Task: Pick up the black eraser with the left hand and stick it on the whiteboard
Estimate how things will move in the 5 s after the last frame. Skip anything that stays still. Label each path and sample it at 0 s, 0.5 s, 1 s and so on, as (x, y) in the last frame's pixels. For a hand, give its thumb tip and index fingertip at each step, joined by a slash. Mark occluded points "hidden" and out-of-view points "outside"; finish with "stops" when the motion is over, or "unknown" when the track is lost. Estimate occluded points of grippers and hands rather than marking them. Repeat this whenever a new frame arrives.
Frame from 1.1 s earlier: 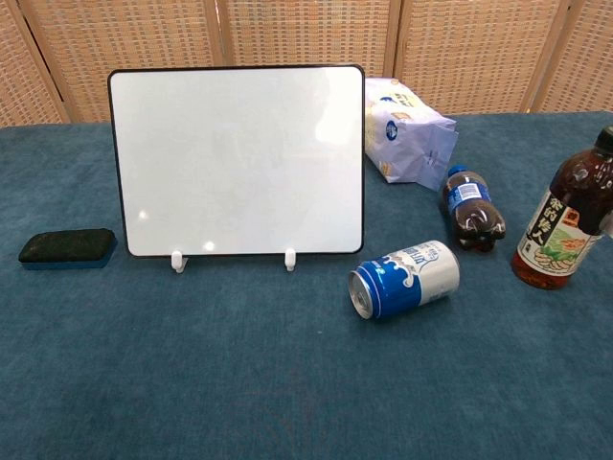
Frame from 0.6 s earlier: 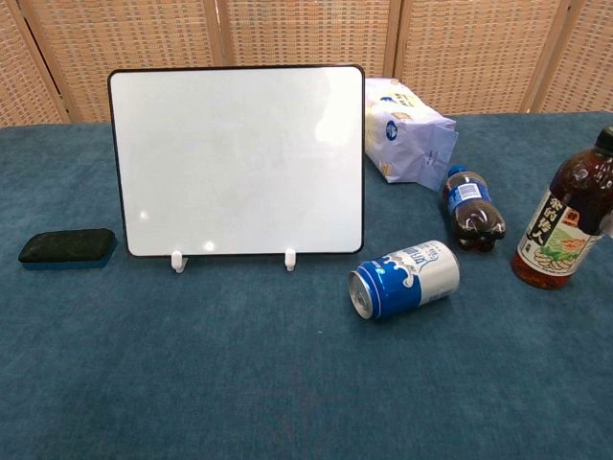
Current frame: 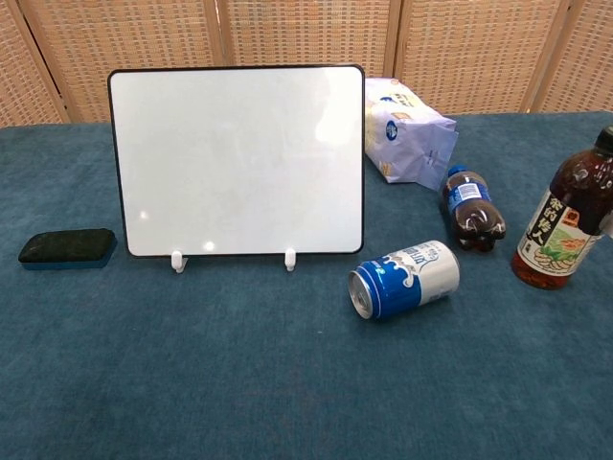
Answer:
black eraser: (68, 248) (68, 248) (68, 248) (76, 246) (91, 243) (91, 243) (96, 242) (71, 223) (58, 186) (63, 145) (125, 124)
left robot hand: outside outside outside (39, 257)/(69, 205) (63, 268)/(93, 218) (61, 268)/(89, 223) (79, 264)/(96, 226) (52, 245)/(73, 205) (36, 208)/(63, 164) (37, 165)/(72, 118) (102, 145)/(132, 99)

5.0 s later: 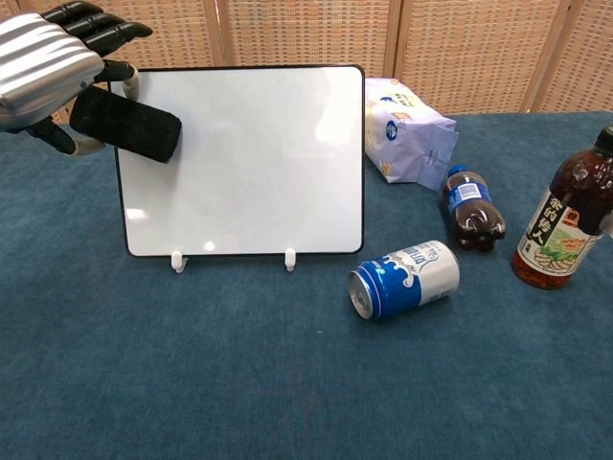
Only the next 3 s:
black eraser: (125, 124) (165, 126) (166, 127) (175, 154) (180, 168) stops
left robot hand: (102, 145)/(132, 99) (143, 148)/(170, 100) (145, 148)/(172, 102) (146, 155)/(182, 104) (143, 153)/(184, 94) (105, 120)/(137, 20) outside

